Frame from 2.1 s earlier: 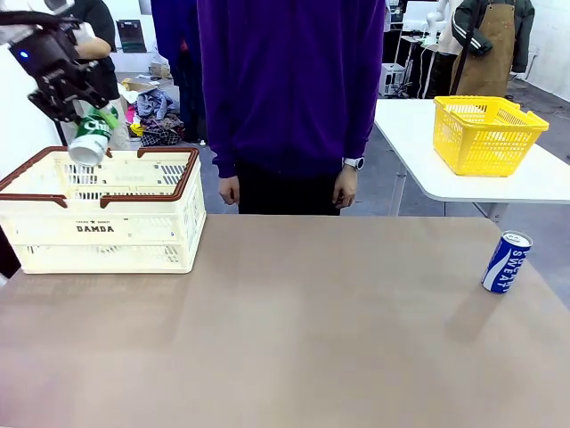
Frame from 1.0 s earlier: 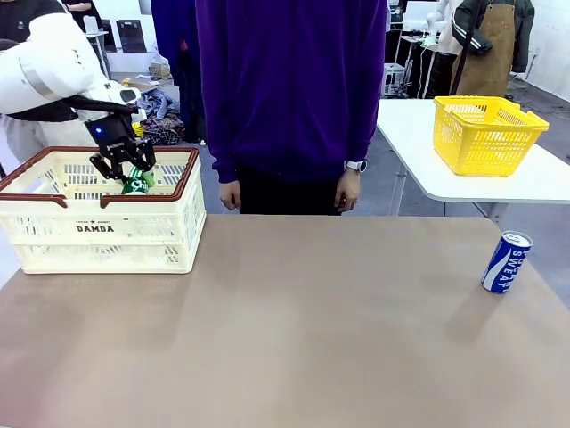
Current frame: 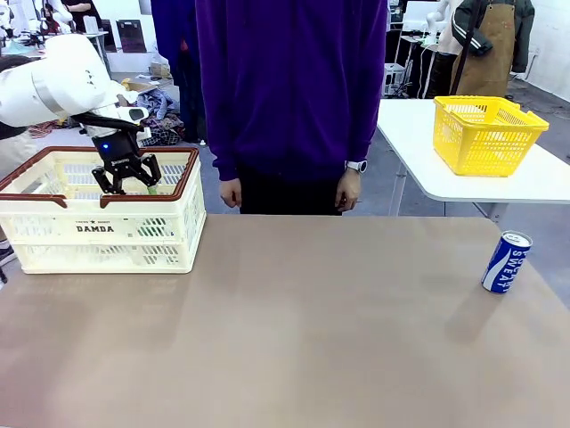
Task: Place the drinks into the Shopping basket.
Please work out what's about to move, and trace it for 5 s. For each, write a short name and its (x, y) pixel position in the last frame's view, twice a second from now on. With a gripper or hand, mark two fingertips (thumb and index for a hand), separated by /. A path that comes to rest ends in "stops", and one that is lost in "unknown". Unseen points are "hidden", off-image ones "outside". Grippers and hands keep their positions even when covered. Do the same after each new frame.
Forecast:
hand on the left: (240, 206)/(233, 207) (240, 206)/(234, 207) (240, 206)/(234, 207) (240, 206)/(234, 207) (240, 205)/(234, 206) (239, 205)/(232, 206) (238, 202)/(232, 203) (239, 196)/(232, 198) stops
hand on the right: (336, 206)/(339, 210) (337, 206)/(341, 210) (337, 206)/(341, 210) (336, 206)/(340, 210) (336, 206)/(339, 210) (336, 205)/(339, 210) (338, 202)/(341, 207) (338, 196)/(341, 200) (337, 193)/(340, 197) (335, 194)/(339, 198) (333, 196)/(337, 200)
robot's left gripper: (154, 201)/(128, 206) (157, 194)/(123, 201) (143, 126)/(105, 141) (16, 122)/(5, 163) outside outside outside stops
robot's right gripper: outside outside outside outside outside outside outside outside outside outside/(548, 146) outside/(518, 189)

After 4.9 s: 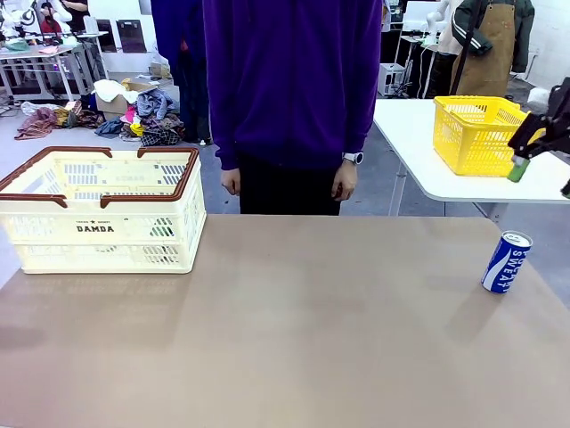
blue Pocari Sweat can: (507, 262) (507, 262) (507, 262) (507, 262) (507, 262) (507, 262) (507, 262) (507, 262) (506, 262) (492, 235) (447, 206)
robot's right gripper: (565, 198)/(514, 183) (568, 193)/(514, 189) (544, 198)/(498, 194) (542, 214)/(499, 208) (541, 212)/(498, 208) (537, 239)/(499, 240) (531, 248)/(494, 250) (528, 251)/(494, 253) (518, 253)/(496, 254) (518, 240)/(496, 240) (476, 186)/(454, 189)

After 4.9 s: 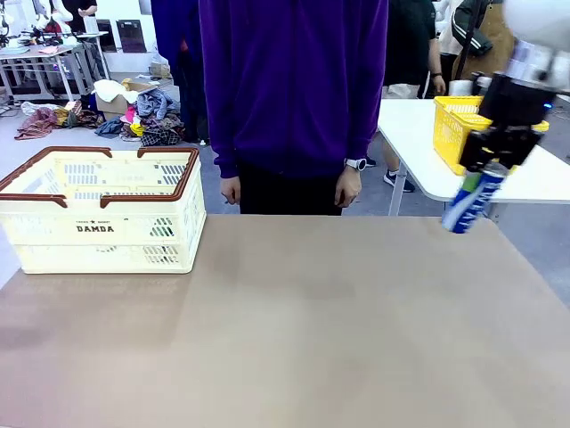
blue Pocari Sweat can: (474, 198) (352, 245) (298, 292) (277, 306) (270, 307) stops
robot's right gripper: (497, 192)/(474, 193) (363, 222)/(346, 235) (302, 279)/(292, 296) (284, 287)/(275, 304) (277, 287)/(270, 305) (283, 280)/(273, 308) (306, 286)/(297, 311) (384, 244)/(371, 261) (528, 232)/(503, 216) outside outside

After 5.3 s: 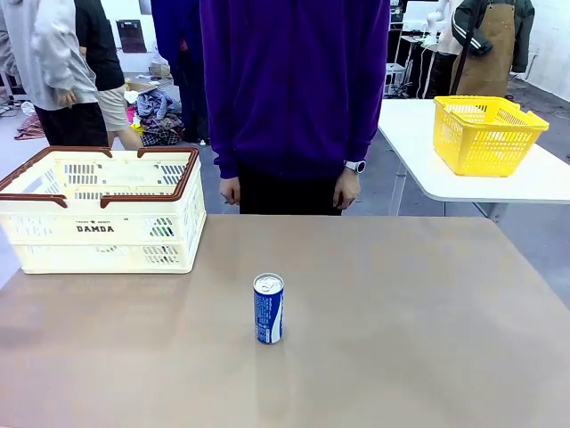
robot's left gripper: outside (14, 154)/(12, 199) (190, 202)/(142, 228) (254, 219)/(207, 237) (257, 227)/(208, 245) (296, 278)/(244, 288) (293, 299)/(243, 303) (293, 299)/(245, 300) (297, 300)/(250, 301) (289, 307)/(260, 307) (290, 307)/(261, 307)

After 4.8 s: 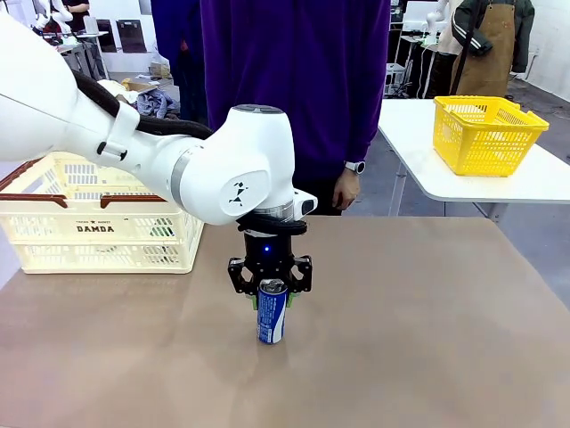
blue Pocari Sweat can: (272, 310) (274, 299) (194, 242) (169, 225) (144, 207) (103, 147) (98, 141) (110, 176) (112, 196) (114, 211) (114, 232)
robot's left gripper: (289, 307)/(260, 307) (293, 296)/(262, 295) (215, 243)/(181, 238) (188, 242)/(155, 244) (184, 239)/(151, 237) (99, 124)/(66, 129) (119, 134)/(95, 140) (122, 174)/(99, 177) (127, 196)/(104, 198) (130, 205)/(107, 206) (133, 204)/(104, 205)

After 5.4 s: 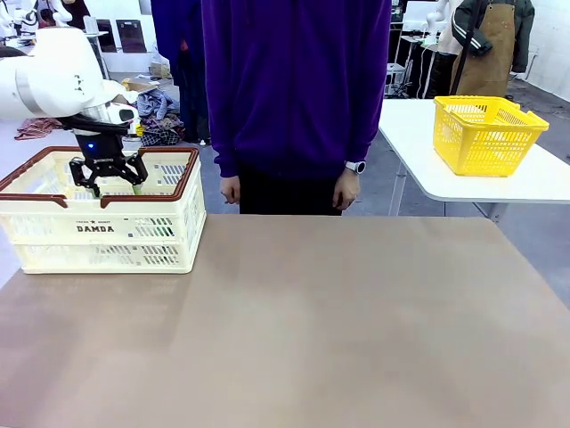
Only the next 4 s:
robot's left gripper: (137, 198)/(99, 199) (123, 145)/(81, 152) (86, 93)/(48, 125) (11, 117)/(14, 173) (34, 161)/(37, 210) (24, 163)/(29, 214) stops

